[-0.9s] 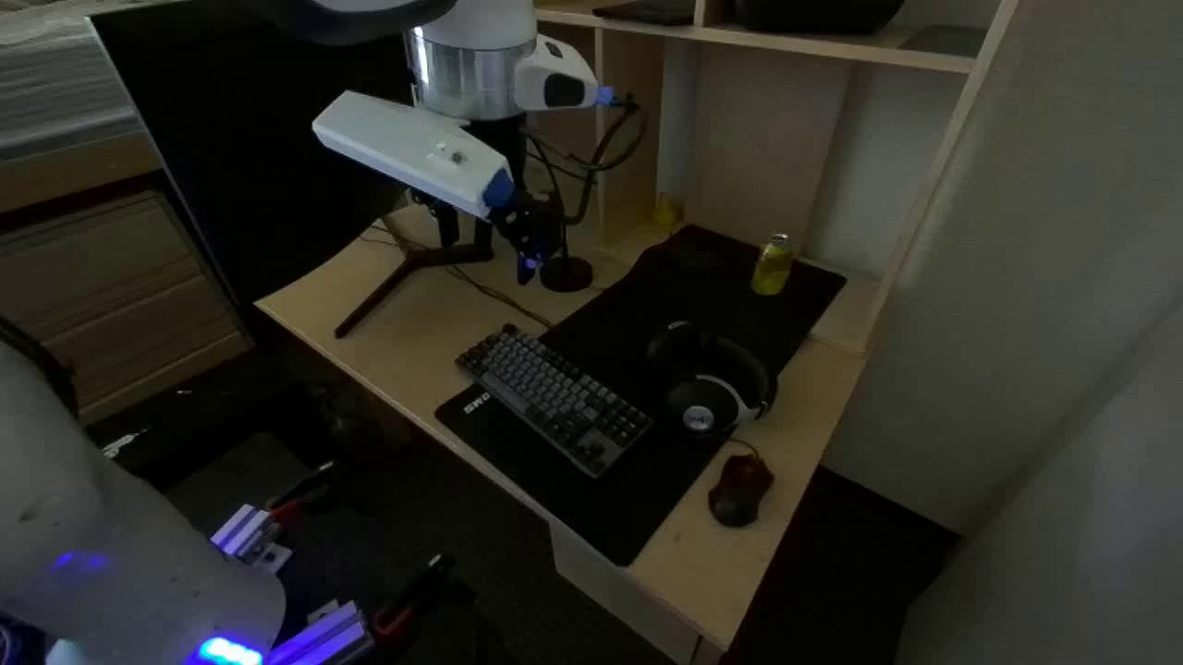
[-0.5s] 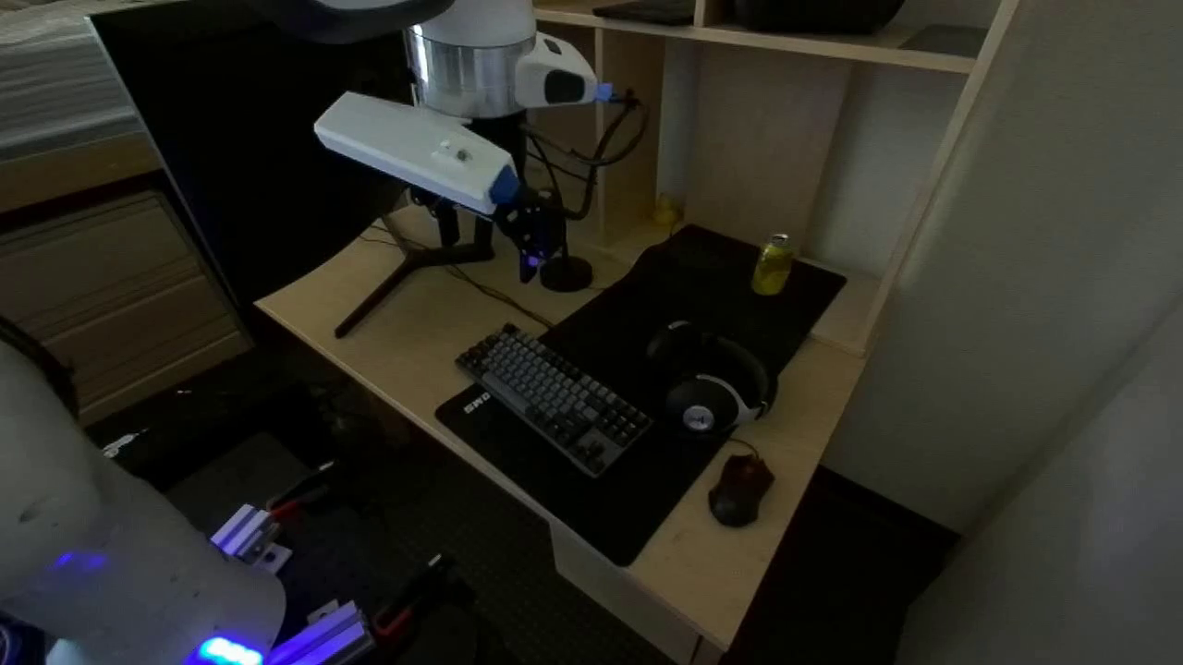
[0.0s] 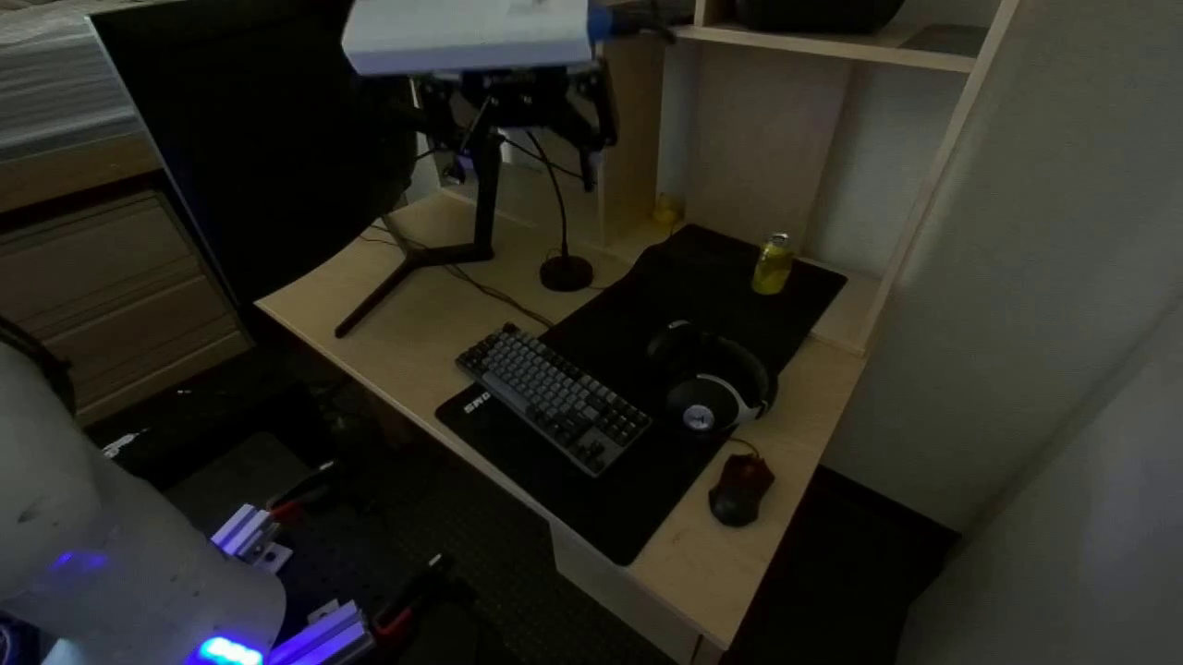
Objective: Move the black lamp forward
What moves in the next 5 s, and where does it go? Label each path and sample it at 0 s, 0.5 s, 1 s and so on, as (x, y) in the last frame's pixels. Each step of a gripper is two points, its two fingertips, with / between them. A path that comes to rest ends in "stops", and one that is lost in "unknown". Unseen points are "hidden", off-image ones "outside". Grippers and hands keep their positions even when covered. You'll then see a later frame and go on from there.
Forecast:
gripper: (591, 183)/(498, 188) (553, 91)/(458, 108) outside (395, 12)/(310, 29) (415, 7)/(339, 18) (451, 98)/(384, 88) (466, 97)/(403, 86) (499, 96)/(442, 87) (517, 89)/(462, 82) (530, 112)/(482, 109) (537, 130)/(493, 127)

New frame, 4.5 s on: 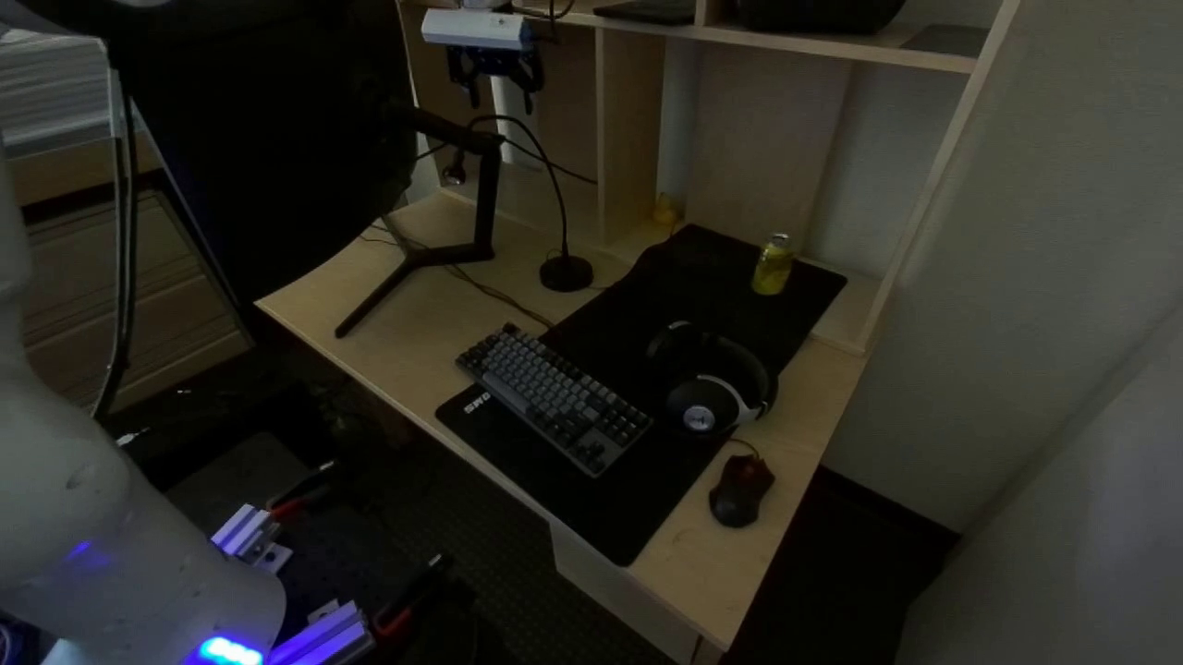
black gooseneck lamp: (538, 212) (539, 213) (539, 214) (536, 216) (519, 223) (502, 229) (497, 222) (478, 210) (442, 231) (405, 255) (403, 254)
gripper: (529, 109)/(480, 106) (537, 129)/(492, 127) (530, 137)/(506, 135) (515, 146)/(511, 146) (491, 162)/(487, 161) (489, 153)/(484, 152) (482, 147)/(477, 146) (474, 131)/(469, 130) (424, 144)/(419, 143) (388, 165)/(382, 164) (363, 166)/(358, 166)

